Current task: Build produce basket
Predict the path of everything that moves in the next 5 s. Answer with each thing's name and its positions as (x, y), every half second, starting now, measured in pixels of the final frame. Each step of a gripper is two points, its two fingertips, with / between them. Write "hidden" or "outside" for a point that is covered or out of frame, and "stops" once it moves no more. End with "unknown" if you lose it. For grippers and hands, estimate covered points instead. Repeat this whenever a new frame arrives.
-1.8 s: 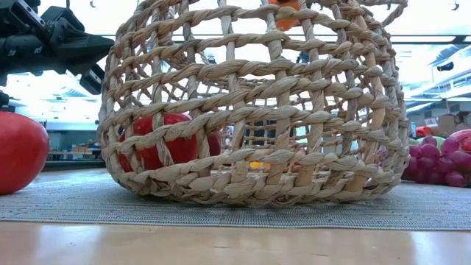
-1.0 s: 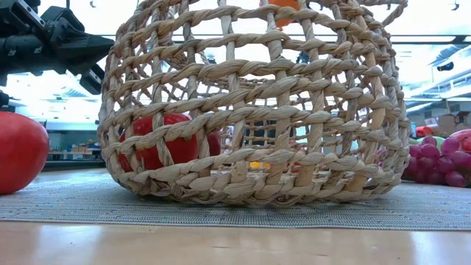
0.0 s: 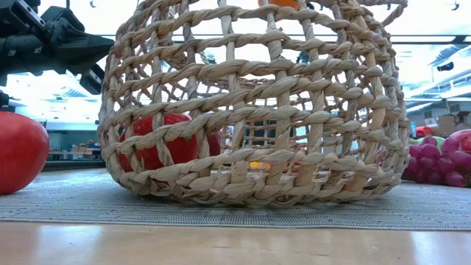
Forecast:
robot's right gripper: outside/(273, 16) outside/(274, 12) outside/(274, 12) outside/(273, 12) outside/(275, 4) outside/(274, 1) outside outside outside (280, 10)/outside outside

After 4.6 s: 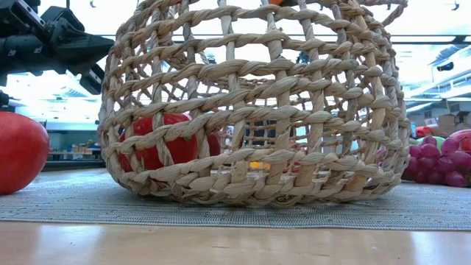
orange fruit: (274, 0) hidden hidden hidden (231, 64) (241, 107) (238, 145) (236, 149) stops
robot's right gripper: (280, 10)/outside outside outside (215, 11)/(223, 44) (222, 69)/(227, 94) (252, 92)/(242, 108) (253, 88)/(246, 106) (245, 33)/(246, 42) (263, 88)/(276, 93) (250, 129)/(266, 131) (254, 153)/(272, 152)

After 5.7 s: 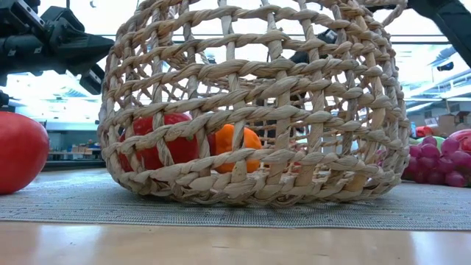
yellow lemon: (255, 146) (253, 26) (248, 7) (244, 4) (239, 0) (234, 2) (231, 4) (233, 3) (234, 0) (233, 15) (229, 47)
robot's right gripper: (263, 151)/(275, 151) (245, 23)/(253, 38) outside outside (235, 5)/outside (235, 2)/outside (223, 3)/(229, 24) outside/(229, 20) outside/(229, 20) outside/(230, 26) (220, 48)/(217, 70)

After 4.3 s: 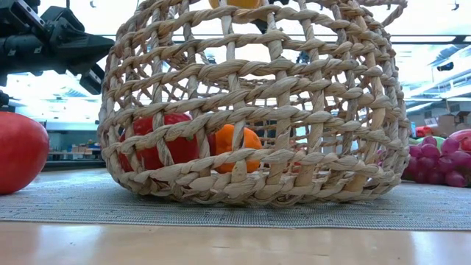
orange fruit: (237, 149) (237, 149) (237, 149) (237, 149) (237, 149) (279, 149) (314, 150) (321, 151) (325, 151) stops
yellow lemon: (235, 0) (231, 32) (227, 65) (223, 91) (220, 102) (228, 133) (235, 149) stops
robot's right gripper: outside/(228, 18) (229, 28)/(225, 56) (218, 69)/(209, 83) (219, 98)/(212, 106) (214, 58)/(210, 73) (237, 10)/(239, 23) (289, 59)/(296, 63) (337, 98)/(343, 104) (375, 127)/(381, 133) (384, 146)/(395, 147) (391, 162)/(402, 159)

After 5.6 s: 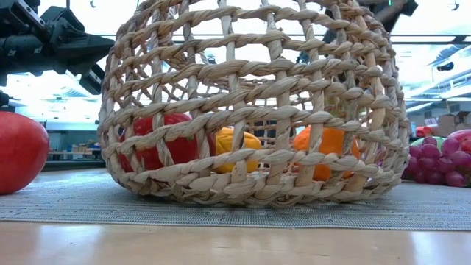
green pear: (344, 100) (293, 1) hidden hidden hidden hidden hidden hidden hidden (247, 0) (261, 40)
robot's right gripper: (331, 97)/(343, 106) outside outside outside outside (273, 2)/outside outside outside outside outside/(242, 10) (256, 16)/(261, 56)

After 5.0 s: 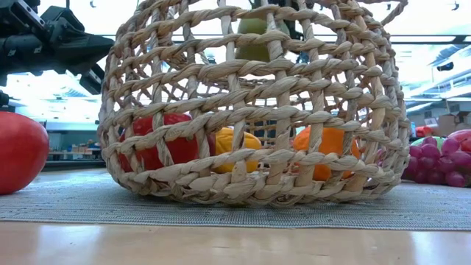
orange fruit: (326, 152) (327, 152) (327, 152) (332, 150) stops
green pear: (261, 40) (269, 68) (277, 82) (277, 122) (275, 147) stops
robot's right gripper: (256, 16)/(261, 56) (265, 47)/(260, 85) (283, 61)/(274, 93) (280, 62)/(274, 95) (264, 38)/(265, 53) (304, 58)/(310, 62) (346, 91)/(356, 91) (379, 122)/(394, 115) (391, 143)/(410, 132) (395, 159)/(416, 148) (389, 163)/(409, 156)

